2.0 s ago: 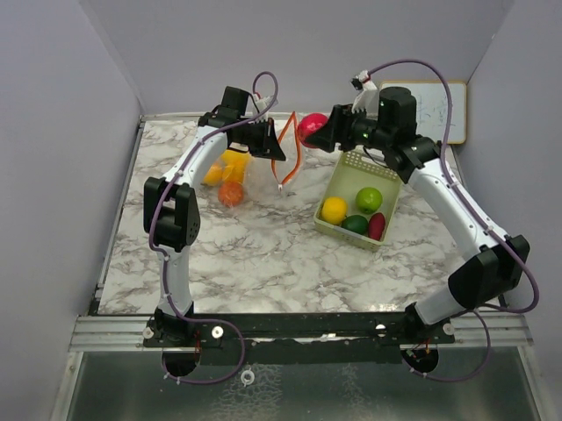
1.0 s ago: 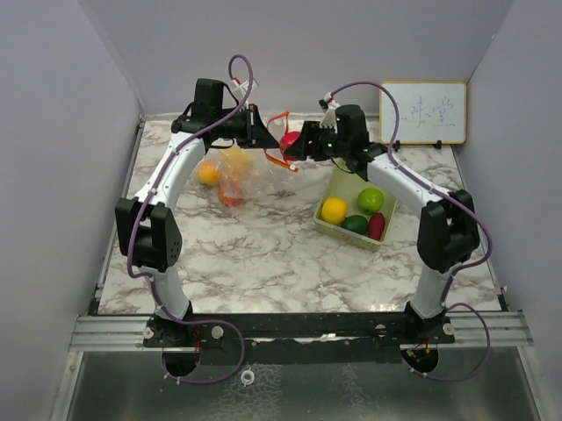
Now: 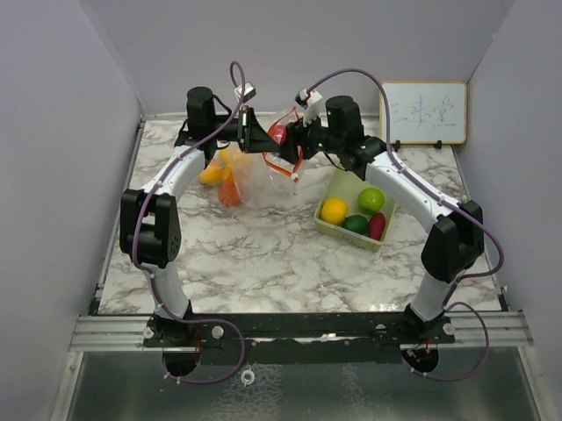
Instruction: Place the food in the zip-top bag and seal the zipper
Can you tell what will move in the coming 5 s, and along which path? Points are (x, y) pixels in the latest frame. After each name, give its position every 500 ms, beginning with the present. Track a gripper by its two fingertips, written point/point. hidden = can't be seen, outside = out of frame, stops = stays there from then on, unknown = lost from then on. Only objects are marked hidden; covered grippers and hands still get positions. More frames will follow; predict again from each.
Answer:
clear zip-top bag with orange zipper: (268, 163) (256, 167) (284, 163) (285, 172) (285, 175) (286, 175) (286, 175) (285, 173) (283, 172) (284, 170) (286, 168)
red apple: (280, 137) (258, 166) (291, 179) (292, 187) (293, 188) (293, 188) (292, 188) (291, 186) (288, 183) hidden hidden
light green apple: (370, 200) (370, 200) (370, 200) (370, 200) (368, 197) hidden (284, 140) (285, 161) (296, 160) (288, 173) (287, 174)
robot's left gripper: (280, 147)/(280, 147) (281, 133)/(281, 133) (287, 144)/(287, 144) (282, 165)/(282, 165) (280, 171)/(280, 171) (280, 171)/(280, 171) (280, 167)/(280, 167) (279, 163)/(279, 163) (281, 159)/(281, 159) stops
robot's right gripper: (273, 153)/(286, 143) (263, 182)/(284, 161) (310, 152)/(343, 147) (350, 195)/(381, 199) (355, 205)/(380, 208) (351, 179)/(369, 180) (278, 158)/(288, 155) (278, 175)/(289, 175) (286, 173)/(308, 168) (298, 166)/(328, 159) (320, 210)/(350, 206)

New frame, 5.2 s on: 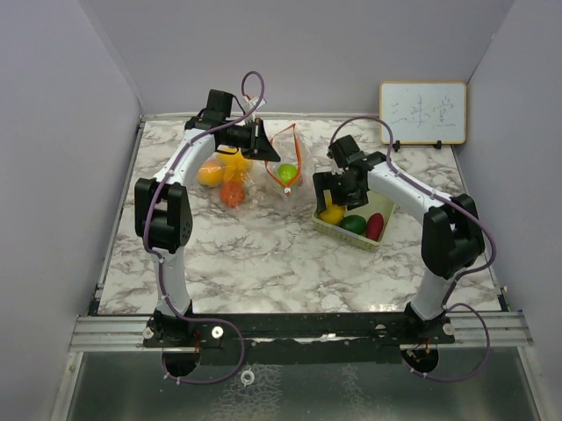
red apple: hidden hidden (294, 178) hidden (290, 174) (286, 173) (284, 185) (286, 178) (288, 175) (292, 175) (298, 174)
light green apple: (287, 174) (287, 174) (287, 174) hidden (281, 174) (283, 187) (272, 201) (281, 201) (287, 199) (290, 198) (292, 196)
yellow lemon: (332, 212) (336, 199) (294, 156) (283, 168) (292, 160) (287, 147) (280, 168) (292, 168) (289, 163) (284, 165) (284, 170)
robot's left gripper: (281, 159)/(281, 159) (281, 159)/(281, 159) (281, 159)/(281, 159) (278, 159)/(278, 159) (282, 158)/(282, 158) (281, 158)/(281, 158) (280, 160)/(280, 160) (277, 160)/(277, 160) (272, 166)/(272, 166) stops
robot's right gripper: (319, 211)/(348, 208) (325, 208)/(345, 205) (285, 152)/(299, 147) (276, 172)/(285, 169) (285, 174)/(300, 173) (278, 148)/(294, 149) (271, 184)/(284, 180) (287, 174)/(308, 168) (289, 169)/(317, 157) (291, 156)/(320, 146) (330, 212)/(361, 210)

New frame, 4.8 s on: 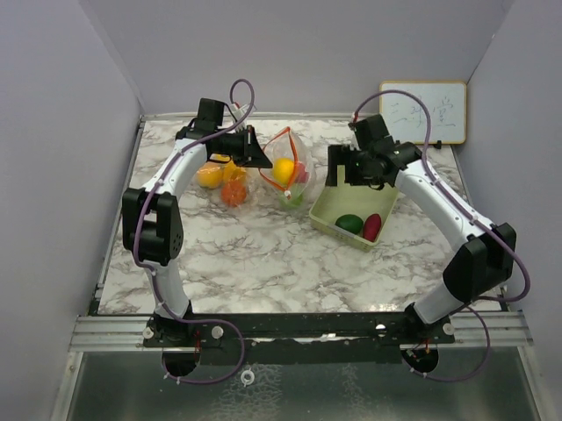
light green apple: (292, 196) (292, 196) (292, 196) (292, 196) (291, 195) (288, 192) (285, 194) (286, 195) (284, 196) (278, 197) (278, 197)
dark green avocado: (350, 225) (346, 215) (337, 192) (321, 173) (284, 171) (287, 168) (297, 172) (295, 175) (292, 182) (285, 197) (287, 198)
robot's left gripper: (273, 165)/(273, 165) (274, 164)/(274, 164) (275, 160)/(275, 160) (275, 160)/(275, 160) (275, 158)/(275, 158) (277, 154)/(277, 154) (281, 156)/(281, 156) (279, 155)/(279, 155) (283, 153)/(283, 153) stops
robot's right gripper: (326, 183)/(357, 183) (331, 219)/(361, 216) (338, 226)/(358, 224) (301, 154)/(320, 153) (274, 169)/(283, 171) (277, 161)/(295, 163) (291, 177)/(320, 172) (287, 153)/(317, 147) (340, 191)/(373, 190) (352, 223)/(385, 223) (359, 226)/(368, 226)

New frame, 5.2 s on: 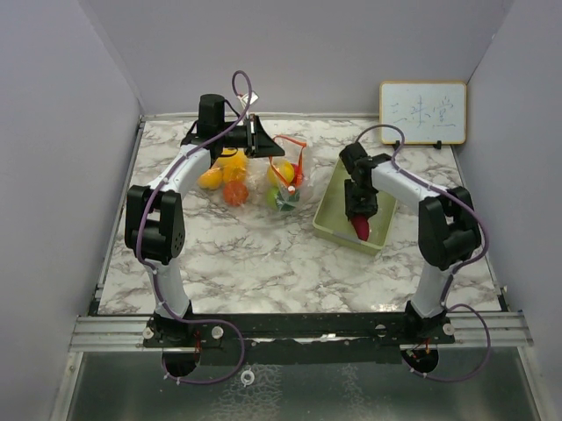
clear zip-top bag with orange zipper: (288, 175) (288, 175) (287, 176) (285, 177) (284, 175) (284, 175) (282, 172) (279, 170) stops
light green apple: (278, 197) (278, 198) (277, 200) (276, 200) (275, 196) (275, 195) (274, 193) (272, 189) (269, 187) (268, 187) (264, 188)
yellow lemon: (280, 174) (281, 173) hidden hidden (282, 173) (281, 172) (278, 169) (273, 164) (269, 162) (268, 162) (264, 164)
dark green avocado: (287, 199) (287, 200) (288, 202) (288, 203) (288, 200) (289, 199) (287, 197) (285, 193) (285, 191) stops
dark red sweet potato: (360, 225) (307, 145) (290, 170) (276, 188) (277, 181) (278, 180) (275, 175) (275, 172) (277, 173) stops
robot's left gripper: (284, 152)/(284, 152) (283, 155)/(283, 155) (279, 154)/(279, 154) (282, 148)/(282, 148) (281, 150)/(281, 150) (281, 153)/(281, 153) (280, 152)/(280, 152) (263, 144)/(263, 144) (271, 148)/(271, 148) (272, 145)/(272, 145) (267, 143)/(267, 143)
robot's right gripper: (353, 217)/(365, 217) (302, 133)/(311, 135) (277, 150)/(288, 153) (268, 179)/(279, 182) (263, 165)/(287, 150) (297, 154)/(325, 149) (306, 169)/(309, 169) (305, 141)/(307, 140) (270, 180)/(278, 173) (257, 187)/(267, 180) (260, 180)/(260, 180)

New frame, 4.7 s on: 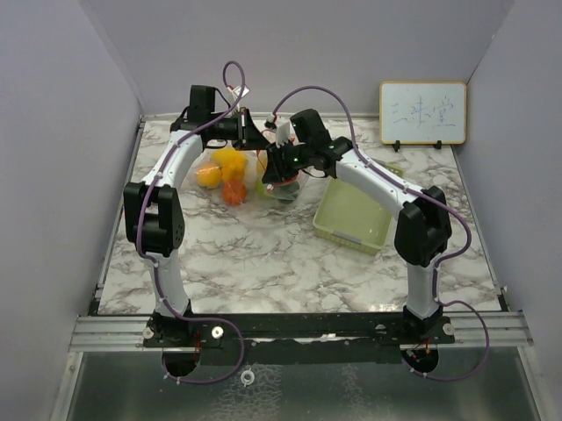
clear zip-top bag with orange zipper: (280, 169) (274, 167) (284, 158) (288, 162) (289, 164) (289, 164) (289, 164) (290, 165) (285, 150) (280, 139) (280, 157)
light green apple: (267, 187) (263, 189) (261, 167) (267, 177) (269, 182) hidden hidden (272, 181) (266, 164) (262, 156) (260, 179)
yellow lemon: (268, 162) (262, 166) (281, 147) (282, 156) hidden hidden hidden (285, 161) (286, 160) hidden (276, 156)
dark green avocado: (285, 190) (281, 186) (278, 172) (285, 179) (287, 184) (288, 186) (288, 185) (287, 184) (290, 163) (287, 151) (284, 172)
dark red sweet potato: (277, 173) (283, 170) (294, 156) (295, 161) (294, 166) (296, 169) (296, 168) (297, 165) (301, 144) (297, 135) (293, 154)
robot's left gripper: (272, 146)/(272, 146) (243, 134)/(245, 133) (259, 127)/(261, 129) (250, 151)/(259, 160) (281, 176)/(288, 185) (286, 195)/(293, 202) (282, 186)/(289, 194) (270, 177)/(277, 184) (272, 112)/(288, 124) (283, 111)/(283, 111) (276, 149)/(276, 149)
robot's right gripper: (262, 181)/(265, 179) (262, 163)/(262, 162) (277, 121)/(278, 121) (278, 131)/(279, 131) (272, 145)/(273, 145) (272, 148)/(273, 148) (272, 147)/(273, 146) (272, 149)/(273, 149) (279, 123)/(280, 123) (278, 124)/(279, 124) (303, 121)/(318, 121)

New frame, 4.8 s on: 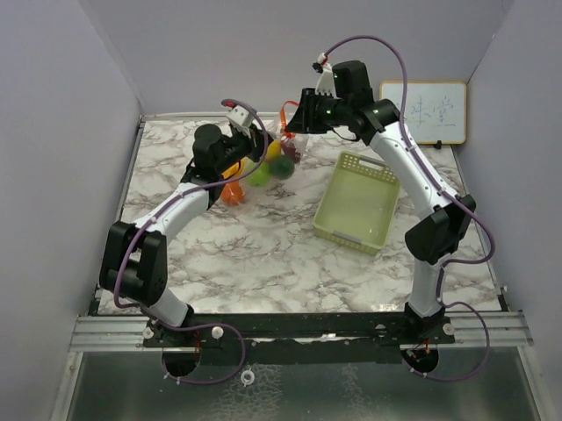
clear zip-top bag with orange zipper: (278, 153) (285, 164) (292, 174) (296, 178) (296, 182) (295, 185) (294, 189) stops
light green apple: (257, 174) (264, 186) (271, 197) (279, 199) (281, 203) (279, 206) (273, 207) (270, 211) (270, 211) (270, 208) (269, 205)
yellow lemon: (273, 151) (280, 164) (286, 174) (288, 173) (288, 177) (288, 182) (285, 184) stops
dark green avocado: (281, 167) (289, 181) (296, 193) (301, 192) (301, 196) (299, 201) (296, 205) (294, 210) stops
dark red sweet potato: (291, 150) (298, 161) (304, 170) (307, 169) (306, 172) (305, 176) (303, 181) (303, 189) stops
robot's left gripper: (276, 135)/(276, 135) (280, 157)/(280, 157) (291, 161)/(291, 161) (284, 170)/(284, 170) (273, 182)/(278, 186) (273, 182)/(279, 186) (280, 180)/(280, 180) (280, 188)/(280, 188) (280, 191)/(280, 191) (281, 190)/(281, 190) (276, 168)/(283, 176)
robot's right gripper: (288, 128)/(296, 128) (312, 138)/(329, 139) (306, 148)/(325, 150) (326, 143)/(328, 143) (326, 149)/(327, 149) (317, 152)/(319, 152) (310, 158)/(330, 154) (296, 175)/(301, 163) (290, 188)/(291, 175) (285, 185)/(285, 183) (287, 176)/(287, 176)

